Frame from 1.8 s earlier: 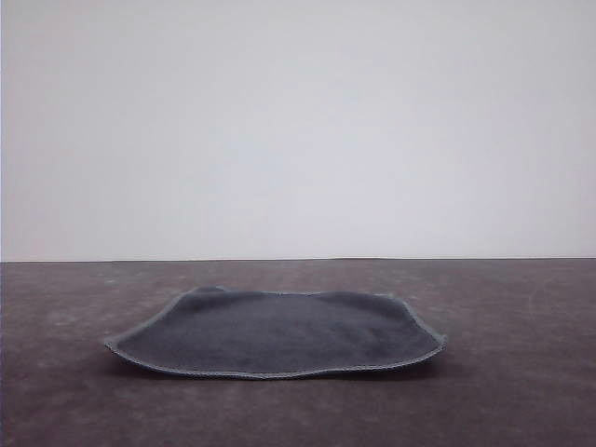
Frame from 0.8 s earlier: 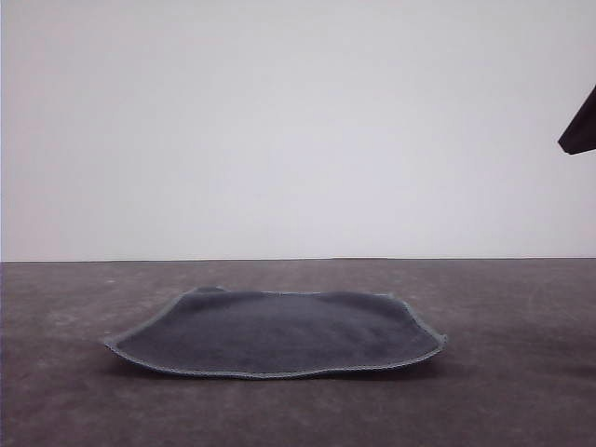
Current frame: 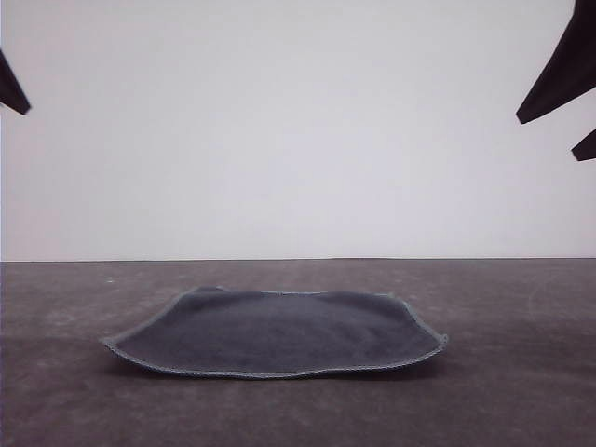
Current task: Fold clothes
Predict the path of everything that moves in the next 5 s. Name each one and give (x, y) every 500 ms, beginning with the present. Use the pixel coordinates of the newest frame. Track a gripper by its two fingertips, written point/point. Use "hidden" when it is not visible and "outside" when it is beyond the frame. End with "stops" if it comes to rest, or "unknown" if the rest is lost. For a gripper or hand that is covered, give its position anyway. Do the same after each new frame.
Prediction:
grey and purple cloth: (277, 333) (277, 333) (277, 333) (277, 333) (277, 333) (277, 333) (278, 332) (278, 331) (279, 328) (282, 320) (284, 310)
robot's left gripper: outside/(12, 108) (50, 193)/(92, 162) (122, 255)/(158, 230) (159, 295)/(190, 269) (183, 299)/(212, 272) (202, 295)/(229, 267) (206, 291)/(232, 264) (214, 281)/(219, 277) (214, 278)/(214, 278) (209, 251)/(209, 251) (197, 233)/(197, 233)
robot's right gripper: (531, 117)/(570, 146) (464, 144)/(502, 177) (400, 227)/(430, 258) (380, 250)/(406, 281) (374, 262)/(400, 293) (369, 273)/(394, 304) (356, 273)/(379, 303) (361, 283)/(368, 292) (364, 286)/(364, 286) (378, 256)/(378, 256) (388, 238)/(388, 239)

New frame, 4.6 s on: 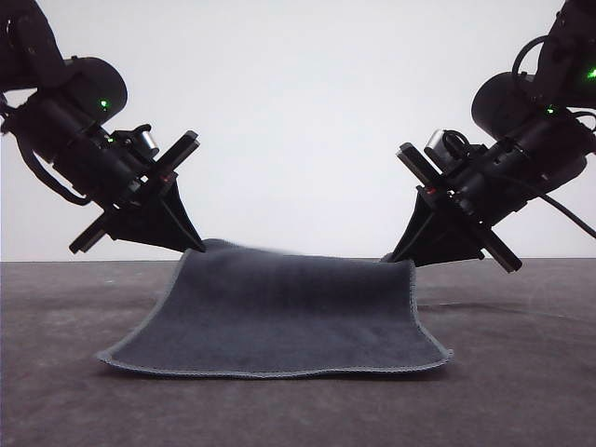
grey and purple cloth: (283, 316) (285, 308) (283, 316) (272, 338) (273, 343) (274, 347) (274, 347) (274, 346) (234, 331) (200, 324) (191, 329)
robot's left gripper: (204, 251)/(204, 251) (195, 235)/(196, 235) (167, 261)/(167, 261) (98, 246)/(136, 215) (29, 191)/(71, 158) (19, 188)/(62, 154) (26, 180)/(67, 148) (26, 180)/(67, 148) (26, 180)/(67, 147) (37, 171)/(77, 139) (39, 169)/(79, 137)
robot's right gripper: (387, 266)/(388, 266) (391, 238)/(391, 238) (400, 263)/(400, 263) (411, 222)/(430, 243) (452, 207)/(476, 231) (433, 299)/(461, 325) (406, 328)/(433, 356) (414, 353)/(414, 353) (317, 262)/(317, 262) (184, 273)/(184, 273) (160, 210)/(187, 254)

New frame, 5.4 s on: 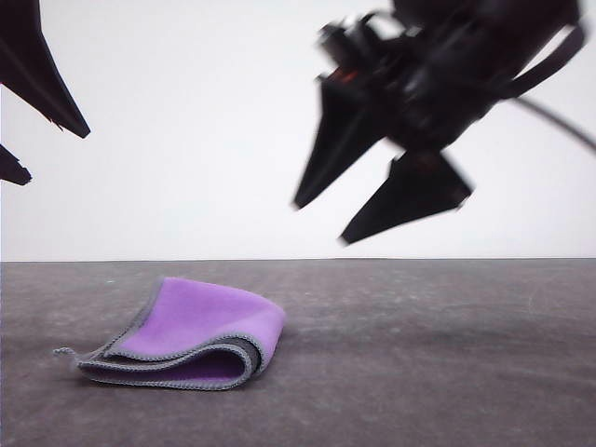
robot's left gripper: (39, 169)/(79, 137) (39, 169)/(79, 137) (55, 156)/(70, 143) (68, 145)/(68, 145) (53, 148)/(53, 148) outside outside stops
robot's right gripper: (297, 209)/(330, 236) (451, 158)/(482, 177) (491, 159)/(506, 167) (496, 160)/(497, 161) (496, 160)/(497, 161) (496, 160)/(497, 161) (495, 158)/(496, 159) (488, 148)/(489, 149) outside outside outside

